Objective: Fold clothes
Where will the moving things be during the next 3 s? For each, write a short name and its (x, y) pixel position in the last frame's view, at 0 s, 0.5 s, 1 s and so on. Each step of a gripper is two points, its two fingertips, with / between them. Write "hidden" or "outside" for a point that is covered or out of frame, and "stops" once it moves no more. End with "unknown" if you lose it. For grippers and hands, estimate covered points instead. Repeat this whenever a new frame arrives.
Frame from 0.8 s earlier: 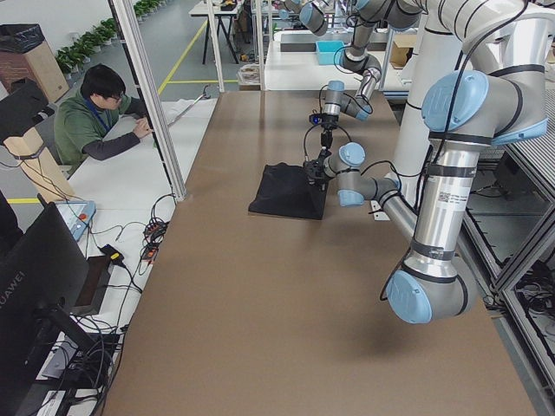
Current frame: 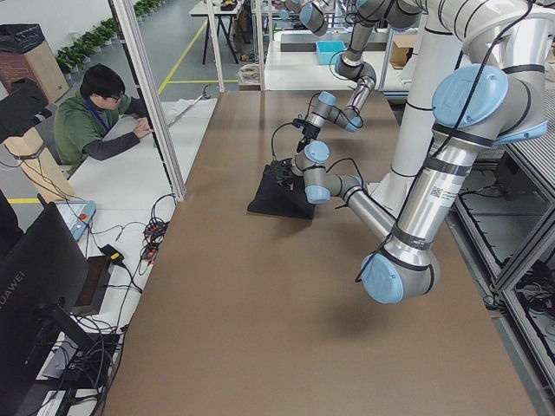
left gripper: (290, 189)/(292, 187) (284, 190)/(286, 188) (278, 191)/(280, 190) (264, 195)/(267, 192) (251, 205)/(255, 202) (237, 237)/(244, 235) (220, 286)/(232, 287)
right gripper: (294, 157)/(297, 158) (289, 158)/(291, 159) (283, 158)/(286, 159) (281, 155)/(285, 157) (282, 150)/(287, 152) (278, 133)/(282, 133) (265, 105)/(270, 102)

